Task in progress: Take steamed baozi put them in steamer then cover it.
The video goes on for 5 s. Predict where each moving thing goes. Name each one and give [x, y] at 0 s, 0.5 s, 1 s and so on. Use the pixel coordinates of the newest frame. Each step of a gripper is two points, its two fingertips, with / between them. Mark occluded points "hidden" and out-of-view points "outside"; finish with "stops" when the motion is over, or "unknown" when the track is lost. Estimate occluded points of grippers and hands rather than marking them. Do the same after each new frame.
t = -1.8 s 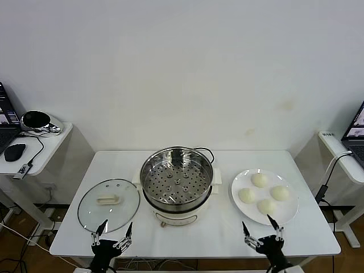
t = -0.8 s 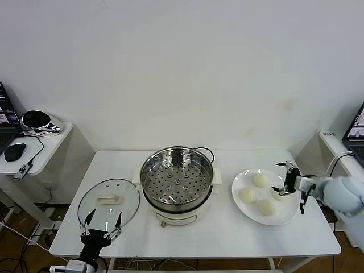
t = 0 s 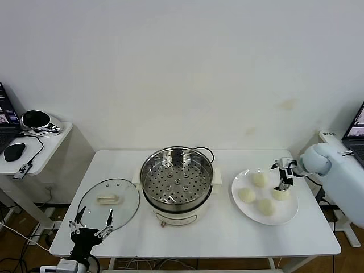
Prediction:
white baozi: [259, 180] [259, 180] [259, 180] [256, 177] [240, 164] [223, 151] [201, 148] [175, 160] [176, 163] stops
robot's left gripper: [86, 205]/[113, 209] [84, 203]/[110, 207] [84, 203]/[110, 207] [84, 204]/[110, 207] [86, 203]/[112, 207] [88, 202]/[114, 205] [86, 198]/[112, 201] [84, 197]/[111, 199] [84, 197]/[110, 198] [83, 195]/[110, 196] [86, 190]/[114, 193]
robot's right gripper: [270, 169]/[272, 188] [264, 171]/[266, 188] [261, 171]/[263, 187] [261, 172]/[263, 185] [262, 159]/[264, 173] [232, 134]/[236, 149] [182, 145]/[193, 158] [169, 156]/[183, 164] [169, 159]/[186, 165] [175, 149]/[193, 159] [229, 146]/[239, 167]

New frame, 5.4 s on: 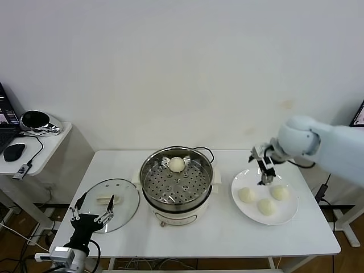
white baozi: [247, 195] [247, 195] [247, 195] [247, 192] [247, 188] [232, 150] [184, 156] [171, 167] [158, 177] stops
robot's left gripper: [87, 191]/[114, 194] [83, 192]/[110, 195] [80, 193]/[107, 195] [80, 194]/[107, 196] [80, 193]/[107, 195] [80, 189]/[107, 192] [75, 186]/[103, 188] [76, 187]/[104, 189] [77, 187]/[105, 189] [78, 186]/[106, 188] [82, 189]/[109, 191]
robot's right gripper: [254, 167]/[260, 189] [255, 181]/[261, 201] [247, 184]/[252, 202] [247, 187]/[251, 201] [248, 178]/[251, 191] [225, 141]/[228, 155] [182, 151]/[184, 166] [163, 165]/[164, 179] [159, 166]/[160, 185] [189, 149]/[193, 169] [249, 158]/[256, 179]

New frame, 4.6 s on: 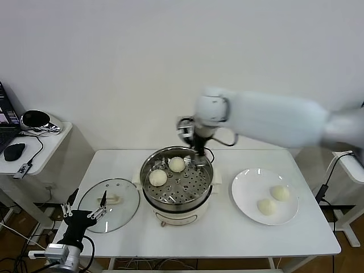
white baozi: [266, 206] [266, 206] [266, 206] [266, 206] [266, 206] [268, 198] [248, 170] [208, 161] [177, 180] [173, 191] [174, 193]
robot's right gripper: [202, 148]/[206, 168] [256, 164]/[264, 185] [270, 187]/[278, 207] [270, 195]/[276, 216] [266, 198]/[270, 214] [268, 195]/[272, 209] [250, 154]/[255, 168] [197, 152]/[206, 165] [168, 179]/[182, 188] [166, 188]/[183, 194] [172, 170]/[194, 181]

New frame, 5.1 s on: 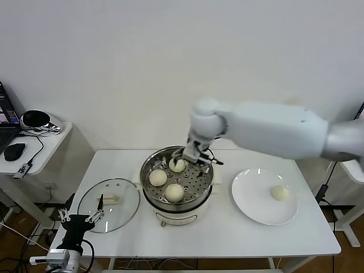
white baozi: [280, 193] [280, 193] [280, 193] [280, 193] [279, 190] [275, 179] [270, 167] [238, 154] [199, 159] [192, 173] [193, 178]
robot's left gripper: [75, 192]/[103, 193] [82, 189]/[110, 191] [84, 190]/[111, 193] [81, 191]/[108, 194] [80, 192]/[108, 195] [80, 193]/[107, 195] [80, 192]/[107, 194] [81, 190]/[108, 193] [77, 192]/[105, 194] [74, 193]/[102, 195] [73, 193]/[101, 195]
robot's right gripper: [181, 163]/[201, 176] [242, 150]/[252, 171] [277, 171]/[283, 191] [287, 179]/[290, 198] [282, 182]/[284, 200] [281, 186]/[282, 198] [279, 170]/[281, 183] [237, 140]/[238, 155] [201, 152]/[202, 166] [193, 165]/[194, 179] [194, 164]/[196, 184]

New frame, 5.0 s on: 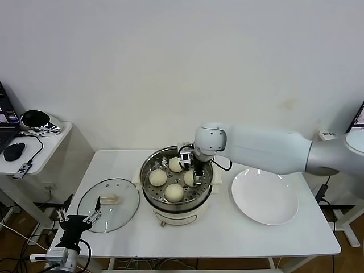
glass lid with cream handle: [109, 205] [109, 205] [109, 205] [109, 205] [109, 205] [109, 205] [109, 205] [109, 205] [109, 205] [101, 202] [88, 195]
robot's left gripper: [73, 193]/[101, 195] [73, 193]/[101, 194] [77, 195]/[105, 196] [72, 198]/[98, 205] [76, 205]/[88, 219] [95, 196]/[100, 211] [102, 187]/[106, 201] [104, 181]/[109, 195] [105, 181]/[108, 190] [105, 184]/[106, 185] [85, 175]/[86, 177]
robot's right gripper: [194, 164]/[196, 184] [195, 151]/[194, 172] [203, 132]/[190, 151] [264, 144]/[240, 154] [317, 175]/[288, 175] [332, 193]/[302, 190] [335, 201]/[304, 197] [329, 205]/[299, 202] [322, 207]/[293, 204] [318, 206]/[289, 204] [313, 203]/[284, 202]

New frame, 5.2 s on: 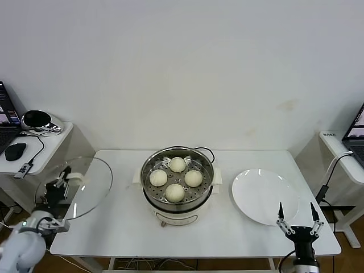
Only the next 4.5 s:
glass lid with cream handle: [74, 188] [111, 175] [158, 174] [174, 174] [176, 176] stops
robot's left gripper: [72, 166]/[73, 168] [102, 149]/[103, 151] [153, 148]/[153, 150] [171, 147]/[172, 148] [176, 151]/[176, 152] [178, 151]/[178, 154] [173, 149]/[177, 162] [145, 165]/[161, 182] [105, 205]/[132, 212] [92, 225]/[119, 227]
robot's right gripper: [311, 202]/[282, 201] [307, 201]/[279, 200] [300, 202]/[272, 201] [298, 203]/[271, 203] [297, 204]/[270, 204] [296, 204]/[269, 204] [295, 204]/[268, 204] [289, 203]/[262, 204] [280, 209]/[255, 212] [279, 217]/[255, 221]

